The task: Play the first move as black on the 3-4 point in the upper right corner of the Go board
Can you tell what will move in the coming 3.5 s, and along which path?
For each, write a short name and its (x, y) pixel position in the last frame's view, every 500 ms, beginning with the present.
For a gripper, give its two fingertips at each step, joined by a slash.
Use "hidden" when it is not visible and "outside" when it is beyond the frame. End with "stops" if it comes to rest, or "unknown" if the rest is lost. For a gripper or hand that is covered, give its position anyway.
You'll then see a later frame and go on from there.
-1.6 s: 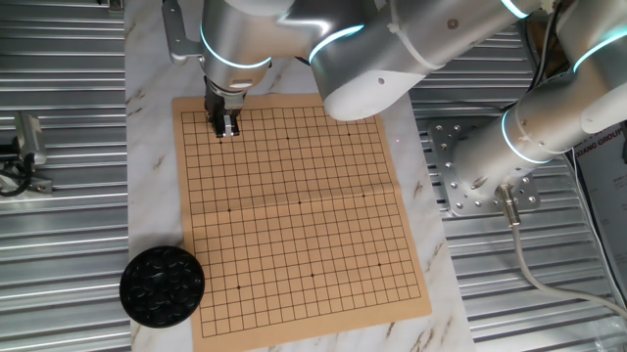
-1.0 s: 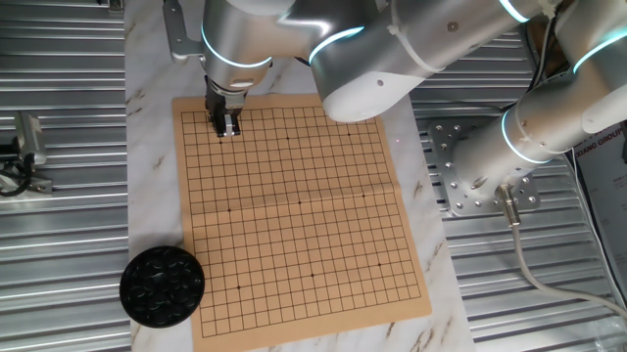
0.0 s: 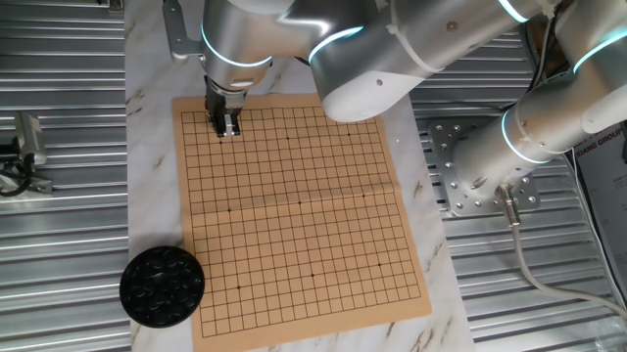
gripper: (215, 126)/(215, 124) (216, 129)/(214, 121) (216, 129)/(214, 121) (216, 131)/(214, 122) (217, 137)/(214, 120) (217, 139)/(213, 121) (209, 142)/(207, 131) (211, 139)/(211, 139)

